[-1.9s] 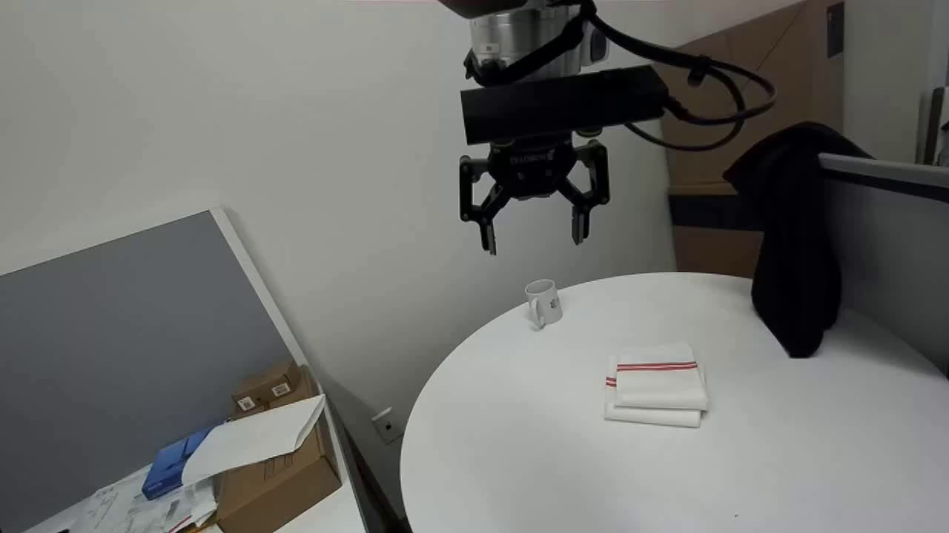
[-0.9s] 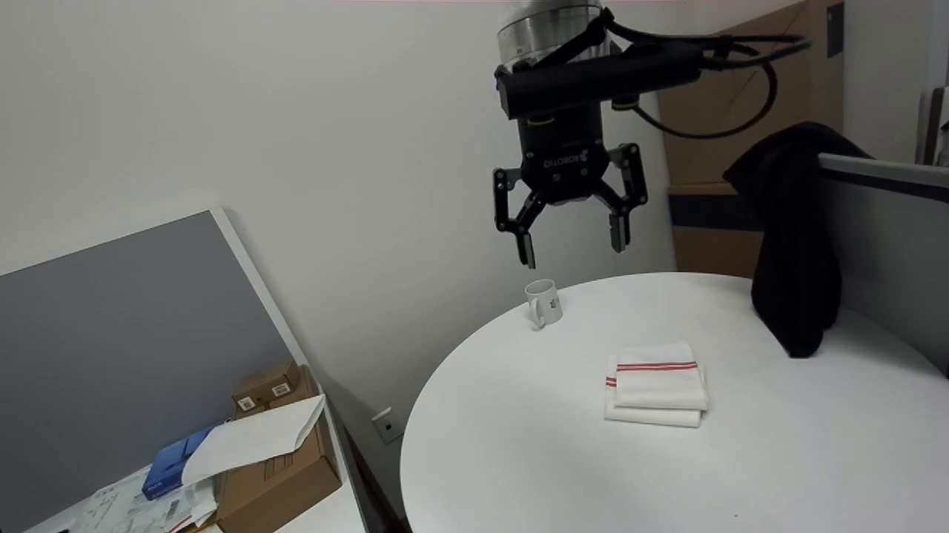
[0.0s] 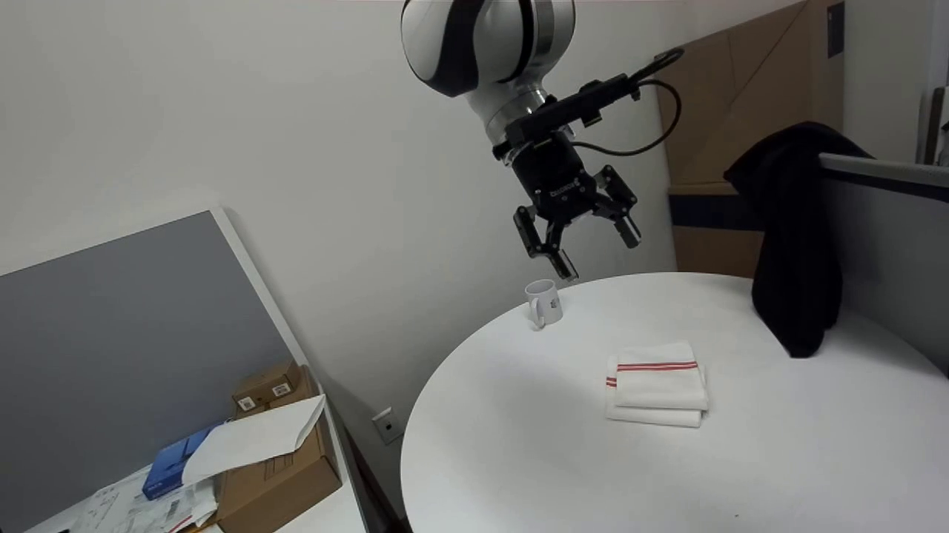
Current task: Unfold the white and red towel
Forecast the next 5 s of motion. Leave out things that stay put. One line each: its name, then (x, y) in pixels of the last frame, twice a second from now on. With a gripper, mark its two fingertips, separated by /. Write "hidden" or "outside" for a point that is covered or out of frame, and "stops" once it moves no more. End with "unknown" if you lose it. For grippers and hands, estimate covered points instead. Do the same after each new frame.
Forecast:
gripper: (636, 247)/(579, 279) (666, 221)/(611, 250) (660, 222)/(609, 244) (651, 221)/(618, 225) (635, 264)/(617, 264) (620, 287)/(606, 297) (637, 309)/(623, 321) (664, 309)/(650, 322) (661, 319)/(645, 334) (674, 333)/(658, 349) (684, 342)/(671, 355)

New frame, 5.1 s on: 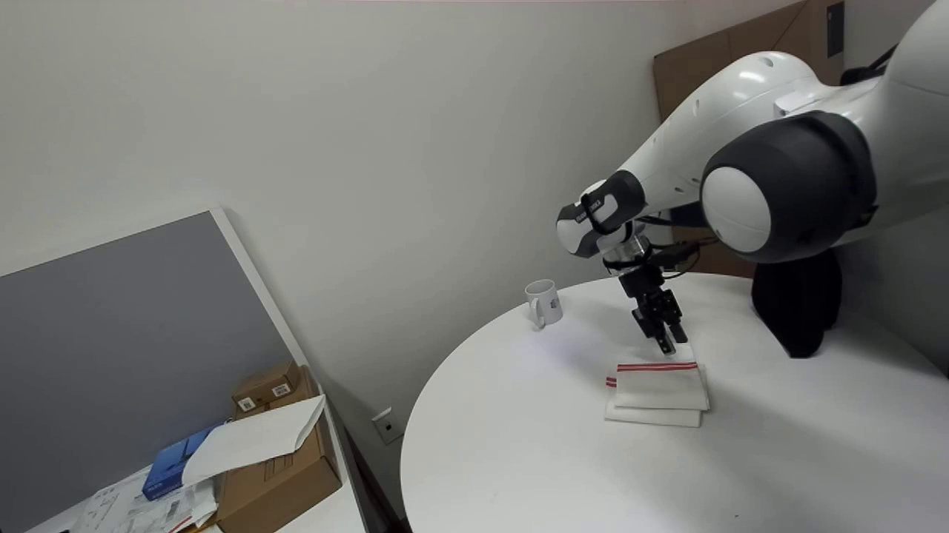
white towel with red stripes: (657, 385) (657, 385) (657, 385) (657, 385) (655, 381) (650, 369) (637, 343) (621, 316) (598, 312) (572, 329) (559, 356)
gripper: (685, 342)/(674, 355) (692, 335)/(676, 351) (700, 329)/(683, 347) (698, 349)/(688, 360) (685, 354)/(684, 355) (659, 327)/(658, 328) (623, 269)/(622, 271) (588, 219)/(586, 220) (557, 187)/(555, 187) (513, 210)/(511, 209) (498, 259)/(496, 258)

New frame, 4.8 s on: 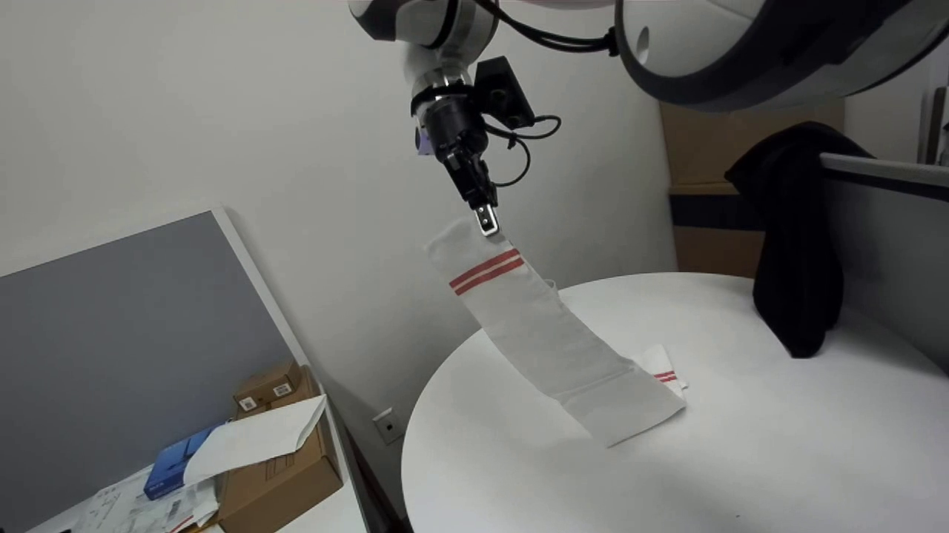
white towel with red stripes: (556, 339) (563, 382) (570, 426) (599, 453) (641, 450) stops
gripper: (497, 237)/(495, 236) (504, 301)/(502, 300) (512, 373)/(510, 371) (532, 401)/(522, 389) (530, 385)/(510, 360) (537, 362)/(518, 344) (555, 327)/(534, 324) (581, 303)/(550, 313) (587, 313)/(542, 327) (626, 301)/(576, 319) (643, 310)/(590, 331)

